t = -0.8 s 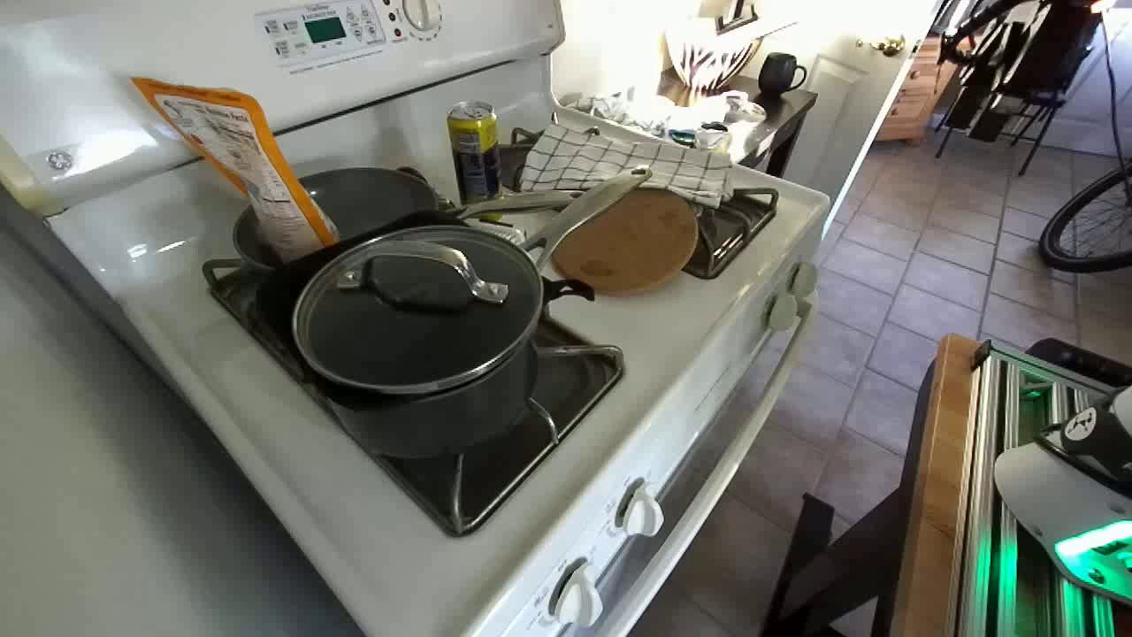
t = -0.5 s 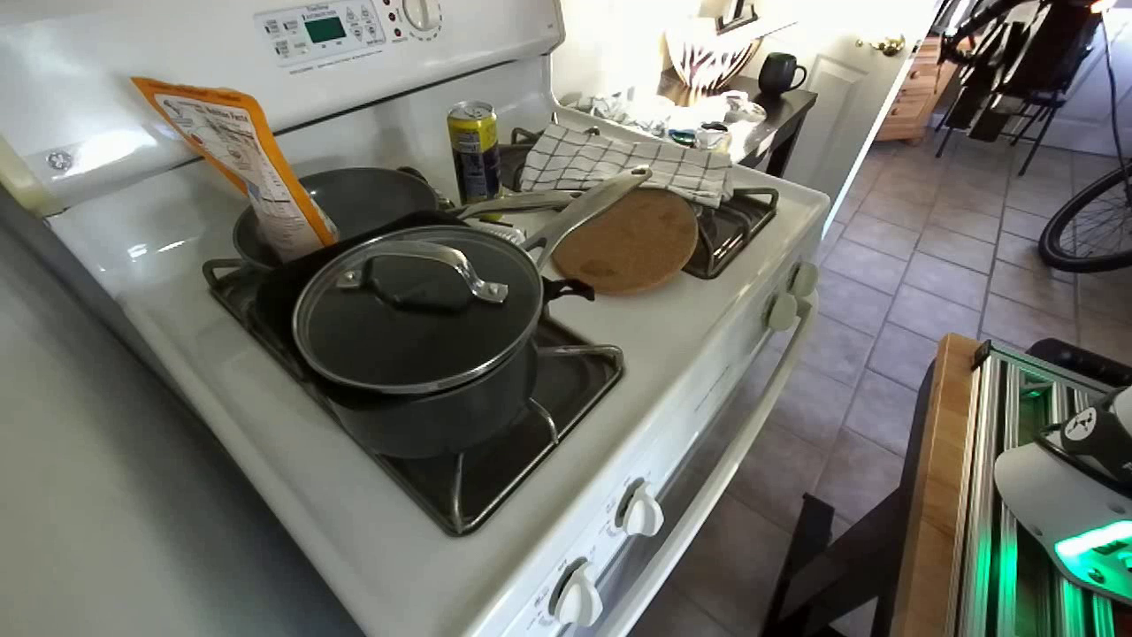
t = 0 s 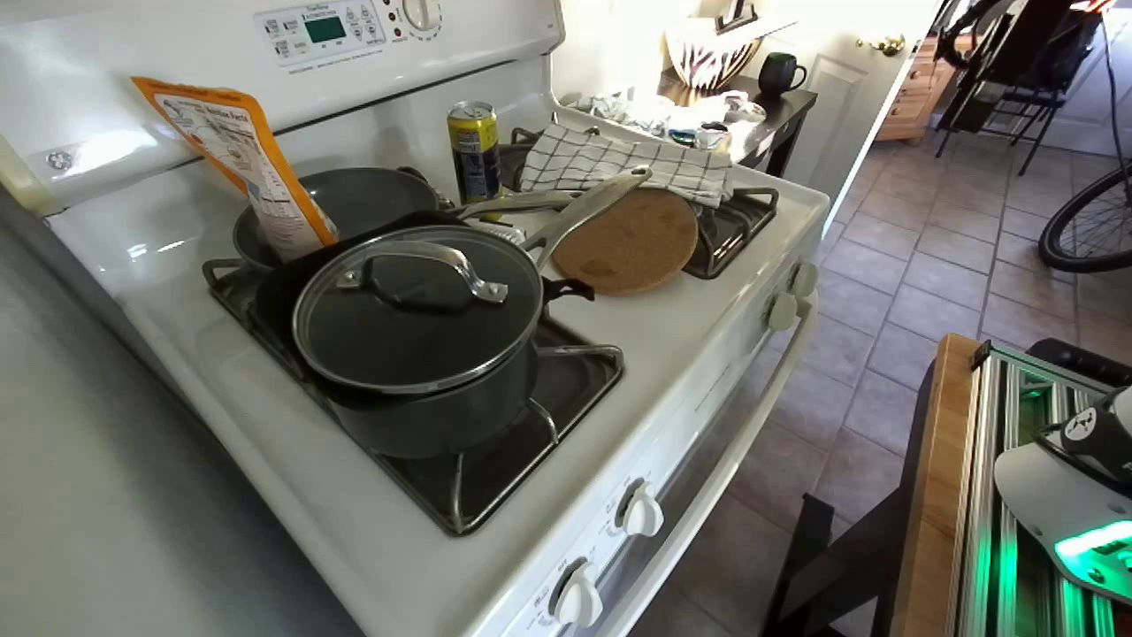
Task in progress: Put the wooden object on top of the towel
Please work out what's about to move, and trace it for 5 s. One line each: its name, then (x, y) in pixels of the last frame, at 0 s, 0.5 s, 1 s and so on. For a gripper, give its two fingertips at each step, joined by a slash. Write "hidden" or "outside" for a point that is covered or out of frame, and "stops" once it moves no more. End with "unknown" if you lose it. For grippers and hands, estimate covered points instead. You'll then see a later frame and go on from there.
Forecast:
gripper: (945, 130)/(961, 133) (889, 139)/(866, 120) (874, 153)/(842, 131) (818, 165)/(774, 139) (756, 207)/(705, 181) (733, 208)/(684, 182) (728, 212)/(679, 188) (716, 207)/(667, 178) (707, 217)/(658, 187) (703, 228)/(654, 200) (697, 224)/(648, 193)

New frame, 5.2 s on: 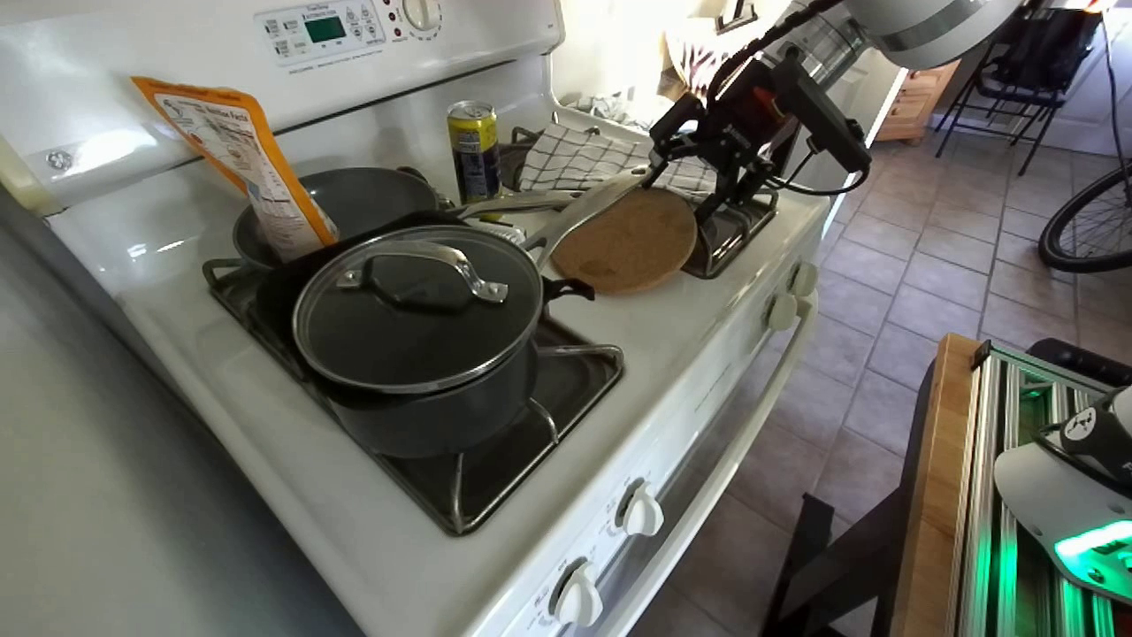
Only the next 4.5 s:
round wooden trivet: (623, 241) (623, 241) (615, 239) (591, 236) (591, 219) (601, 163) (630, 120) (661, 140) (659, 162) (658, 168)
gripper: (694, 221)/(645, 190) (688, 226)/(639, 196) (667, 236)/(629, 211) (645, 230)/(632, 221) (637, 187)/(630, 181) (649, 134)/(642, 125) (678, 95)/(672, 87) (708, 121)/(701, 113) (711, 156)/(703, 149) (740, 190)/(707, 167)

